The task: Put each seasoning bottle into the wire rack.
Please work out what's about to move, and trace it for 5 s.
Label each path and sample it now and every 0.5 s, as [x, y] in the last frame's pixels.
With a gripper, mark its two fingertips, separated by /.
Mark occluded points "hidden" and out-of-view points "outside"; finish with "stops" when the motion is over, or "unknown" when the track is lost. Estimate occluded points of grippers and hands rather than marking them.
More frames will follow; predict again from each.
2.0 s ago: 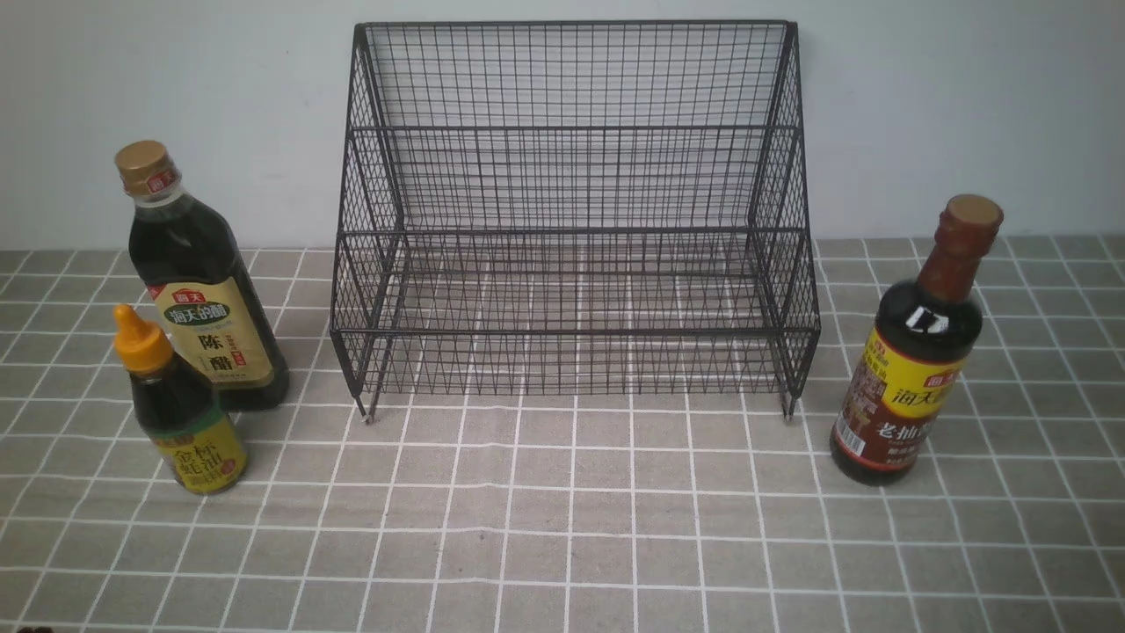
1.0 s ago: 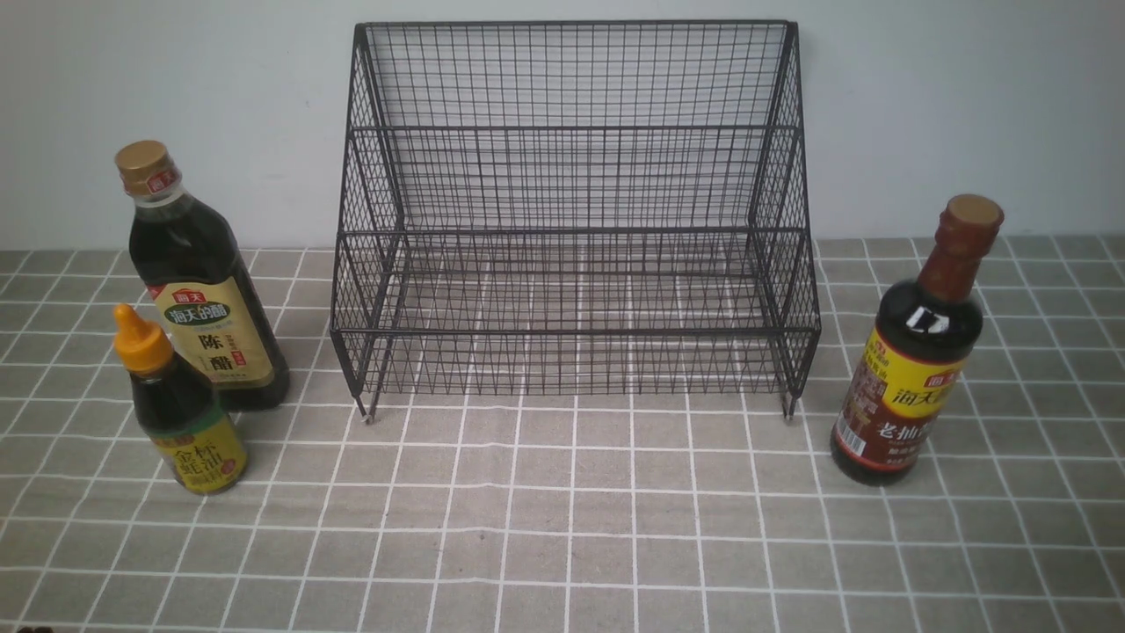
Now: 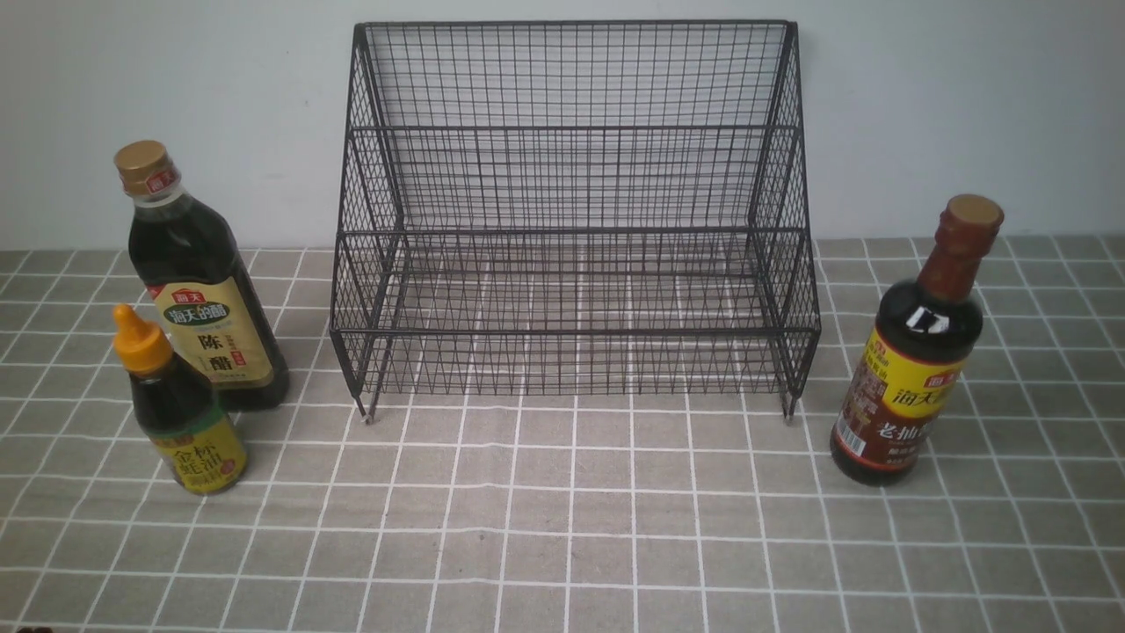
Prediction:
dark soy sauce bottle with red neck: [912, 352] [912, 352] [912, 352] [913, 352] [914, 352] [969, 255] [817, 172] [796, 178] [770, 243] [757, 256] [761, 250]
robot's right gripper: outside outside [942, 186]/[1014, 165] [909, 265]/[987, 246] [927, 264]/[971, 254] [1005, 131]/[1056, 119] [878, 29]/[920, 23] [830, 42]/[870, 36] [752, 142]/[786, 125] [739, 124]/[798, 94] outside

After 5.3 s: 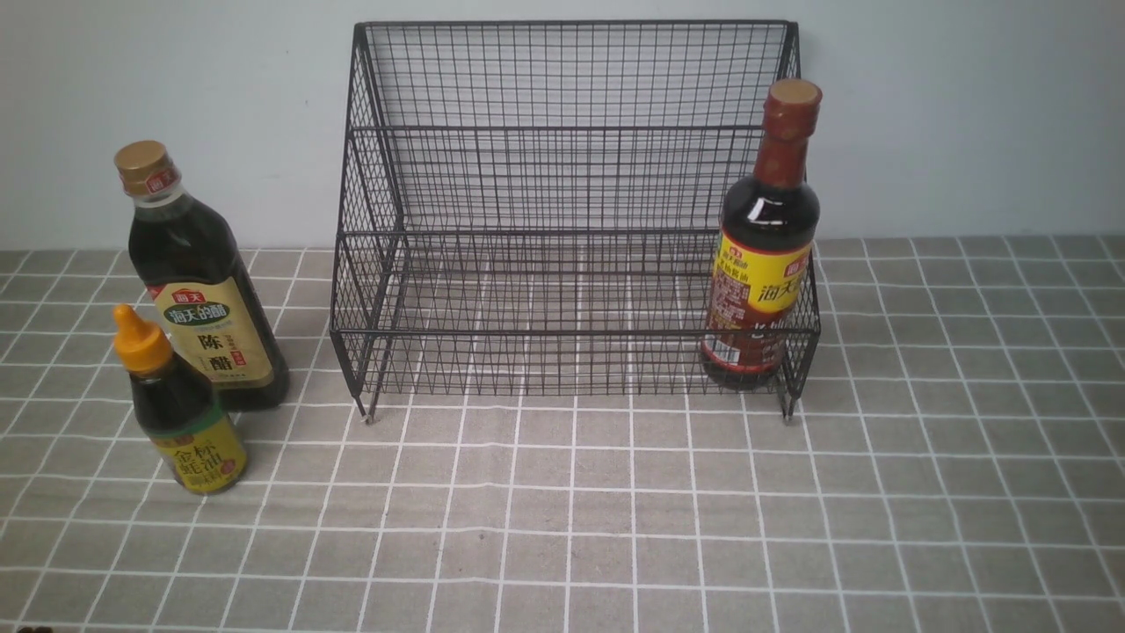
robot's left gripper: outside outside outside outside outside outside outside outside [13, 512]/[13, 512] [30, 343]/[30, 343] [45, 261]/[109, 266]

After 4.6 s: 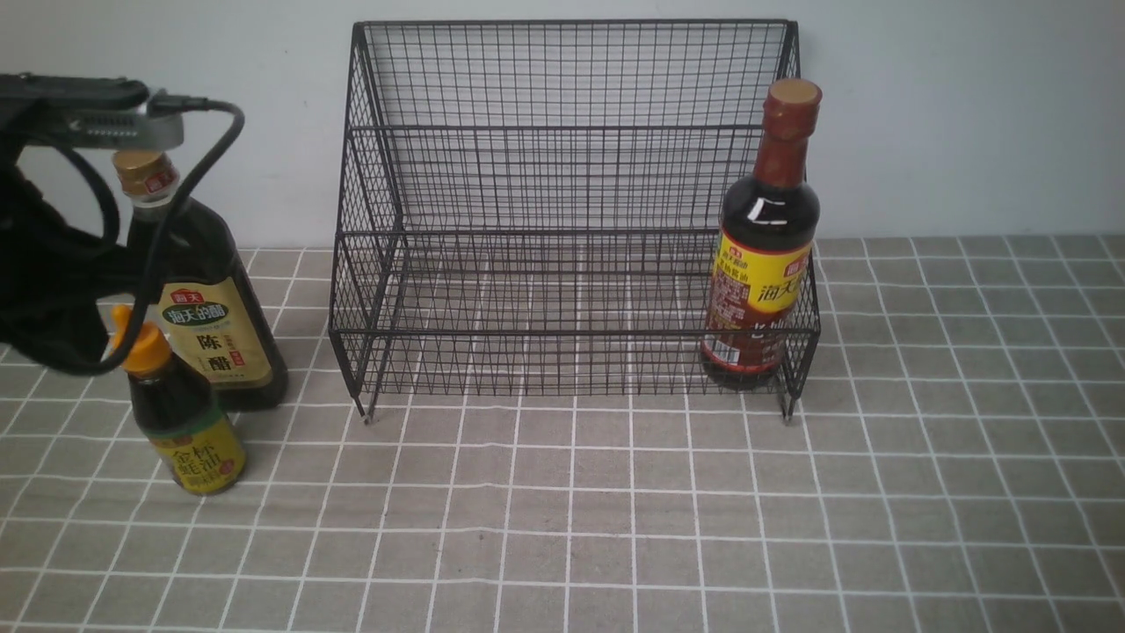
small sauce bottle with orange cap: [181, 406] [181, 406] [181, 406] [174, 408] [166, 400] [256, 322] [346, 245] [382, 222] [393, 277] [397, 290] [397, 290]
robot's left gripper: [40, 325]/[41, 325] [40, 264]/[118, 272] [74, 305]/[161, 316] [100, 325]/[148, 330] [46, 298]/[99, 303] [67, 206]/[125, 201] [285, 123]/[333, 122] [303, 97]/[348, 101] [338, 167]/[378, 174] [313, 136]/[377, 148] outside

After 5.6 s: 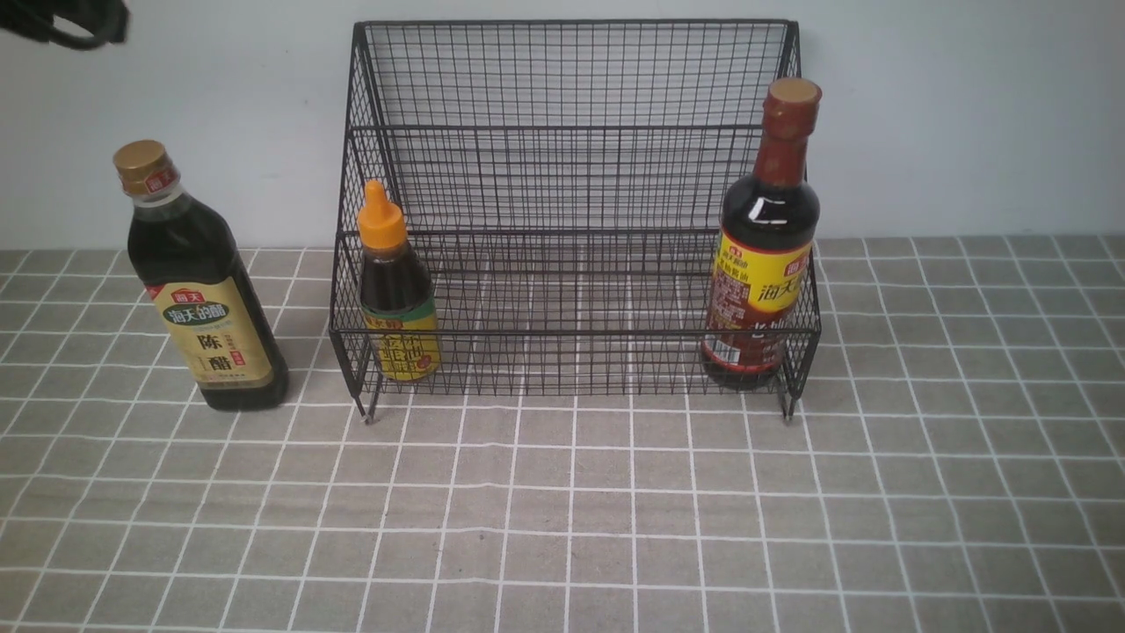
vinegar bottle with beige label: [202, 285] [201, 285] [201, 285] [200, 256] [198, 185] [196, 113] [215, 63] [337, 38] [384, 66] [373, 128] [390, 177]
robot's left gripper: outside [40, 121]/[137, 124] [64, 146]/[155, 155] [76, 151]/[130, 156] [25, 29]/[86, 32] outside outside outside outside outside [300, 5]/[349, 7]

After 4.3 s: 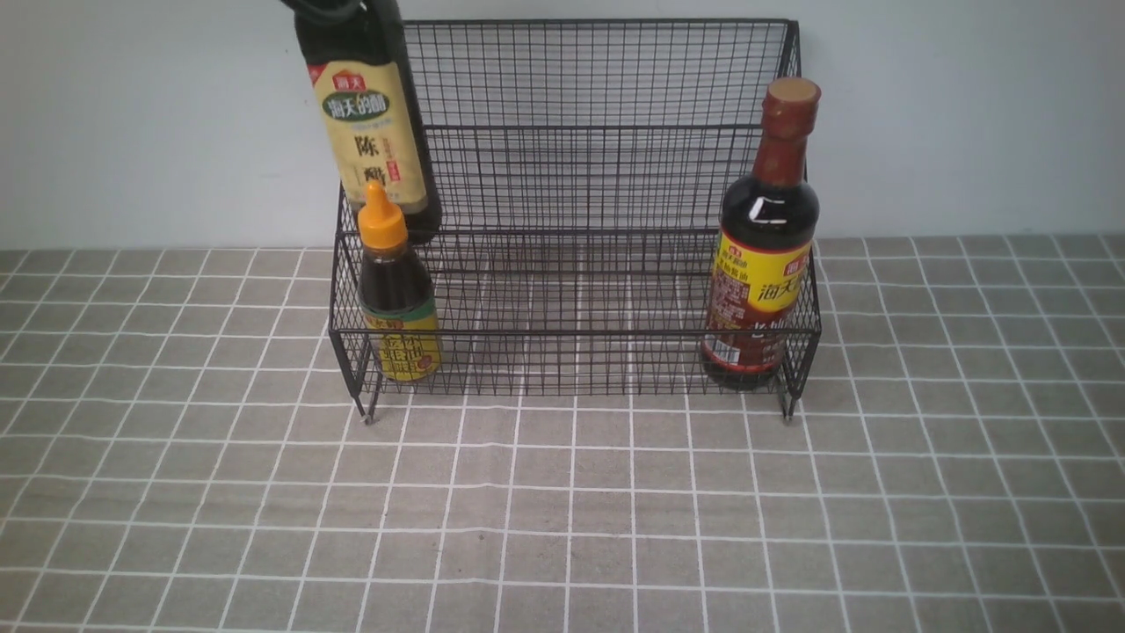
vinegar bottle with beige label: [364, 97] [387, 176] [396, 178] [414, 184] [429, 190] stops

